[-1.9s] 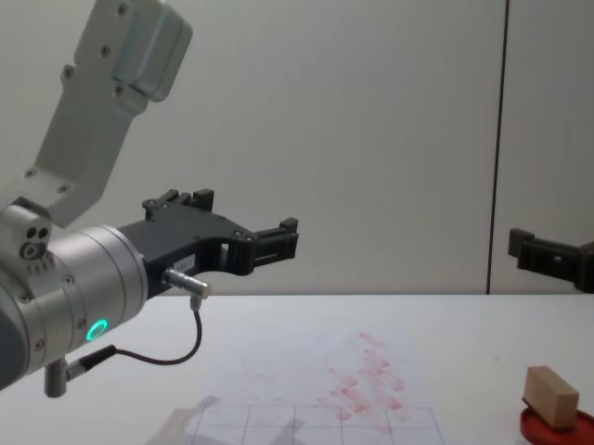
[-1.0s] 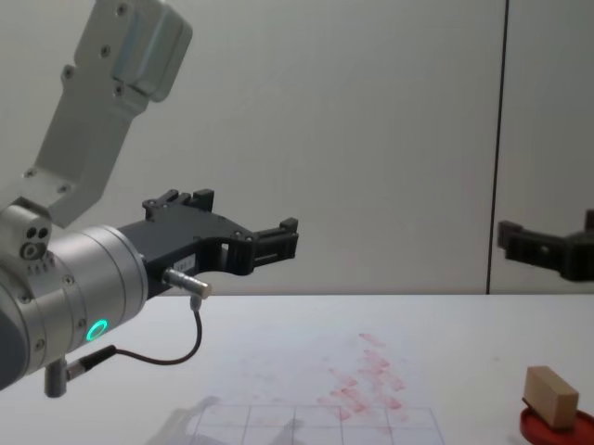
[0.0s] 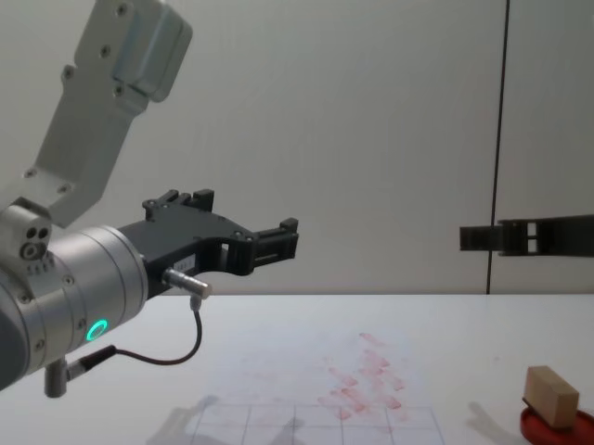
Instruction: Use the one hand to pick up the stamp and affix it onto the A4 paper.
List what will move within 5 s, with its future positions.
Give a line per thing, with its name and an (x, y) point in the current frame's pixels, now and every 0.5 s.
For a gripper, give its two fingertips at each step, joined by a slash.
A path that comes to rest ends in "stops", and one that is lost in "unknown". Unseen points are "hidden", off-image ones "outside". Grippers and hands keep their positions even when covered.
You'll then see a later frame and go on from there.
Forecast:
wooden block stamp: (551, 397) (551, 397) (551, 397) (551, 397) (551, 397) (551, 397) (554, 396) (557, 394) (542, 355) (514, 291) (430, 308)
robot's right gripper: (464, 238)/(550, 235) (486, 258)/(575, 259) (495, 285)/(584, 286) (496, 305)/(585, 305) (496, 327)/(585, 328) (492, 343)/(580, 344) (512, 366)/(574, 367) (543, 392)/(564, 391) (539, 364)/(559, 363) (501, 286)/(520, 285) (420, 303)/(437, 302)

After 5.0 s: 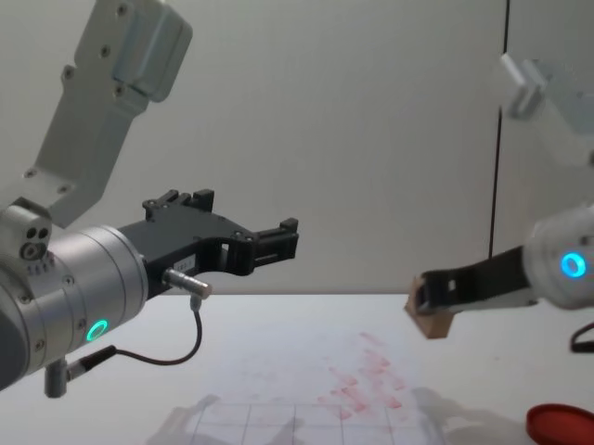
wooden block stamp: (430, 308) (400, 358) (398, 379) (399, 389) (399, 397) (403, 387) (415, 321) (447, 253) (494, 287) (551, 335) (571, 362)
robot's right gripper: (420, 303)/(437, 302) (387, 352)/(405, 351) (385, 374)/(403, 372) (385, 396)/(402, 393) (388, 414)/(406, 410) (393, 408)/(410, 405) (397, 321)/(415, 318) (434, 245)/(452, 243) (479, 287)/(498, 285) (539, 339)/(560, 337) (572, 367)/(592, 364)

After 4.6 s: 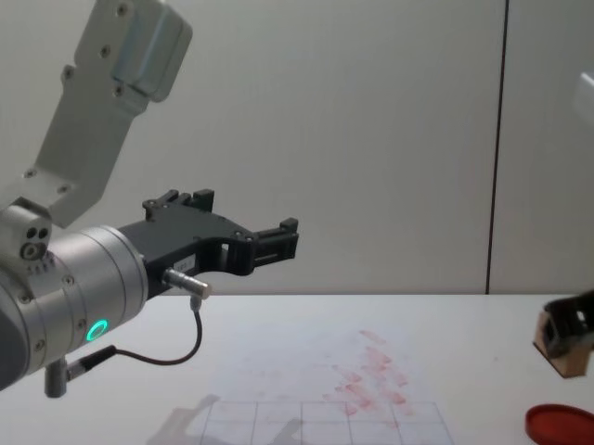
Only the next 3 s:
wooden block stamp: (562, 345) (573, 367) (582, 388) (583, 405) stops
robot's right gripper: (550, 347)/(571, 344) (573, 370)/(592, 367) (563, 387)/(588, 385) (531, 376)/(592, 369) (518, 311)/outside (529, 243)/outside (543, 186)/outside

